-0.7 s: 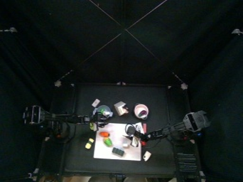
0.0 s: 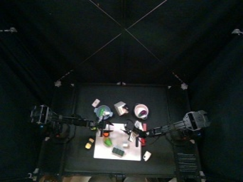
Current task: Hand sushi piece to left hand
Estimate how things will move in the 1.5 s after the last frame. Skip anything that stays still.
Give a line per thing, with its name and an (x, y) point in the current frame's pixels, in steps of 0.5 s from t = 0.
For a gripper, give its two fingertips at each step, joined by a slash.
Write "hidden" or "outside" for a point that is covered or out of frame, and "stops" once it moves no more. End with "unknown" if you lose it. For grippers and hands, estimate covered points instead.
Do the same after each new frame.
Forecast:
robot's left gripper: (113, 124)/(112, 132) (119, 125)/(118, 134) (122, 126)/(121, 133) (122, 127)/(121, 133)

